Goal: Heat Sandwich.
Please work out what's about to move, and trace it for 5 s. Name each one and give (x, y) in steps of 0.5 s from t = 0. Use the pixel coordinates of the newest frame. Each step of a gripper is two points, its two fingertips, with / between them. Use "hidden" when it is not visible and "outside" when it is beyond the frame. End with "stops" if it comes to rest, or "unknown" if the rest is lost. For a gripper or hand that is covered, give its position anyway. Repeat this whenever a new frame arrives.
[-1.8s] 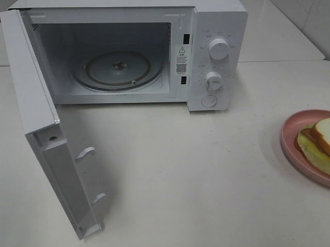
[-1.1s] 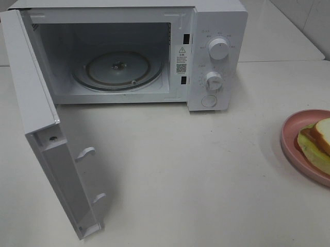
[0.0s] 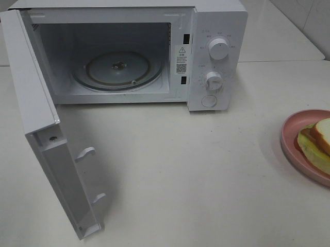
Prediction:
white microwave door: (45, 119) (45, 119) (45, 119) (45, 119) (45, 119) (67, 109) (96, 88) (105, 71) (107, 66) (107, 65) (108, 63)
black robot gripper: outside outside outside outside (12, 91)/(15, 125) (38, 86)/(41, 118) (82, 74)/(90, 104) (119, 62)/(135, 87) (152, 51)/(174, 73) (165, 48)/(189, 68) (174, 48)/(199, 66)

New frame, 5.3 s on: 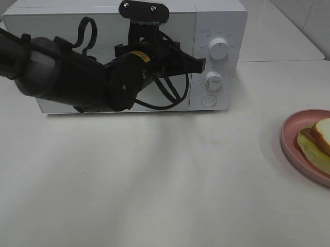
black robot gripper: (179, 47)/(204, 65) (180, 61)/(202, 75) (180, 83)/(199, 92) (161, 150)/(182, 149) (81, 153)/(120, 162) outside outside outside outside outside outside

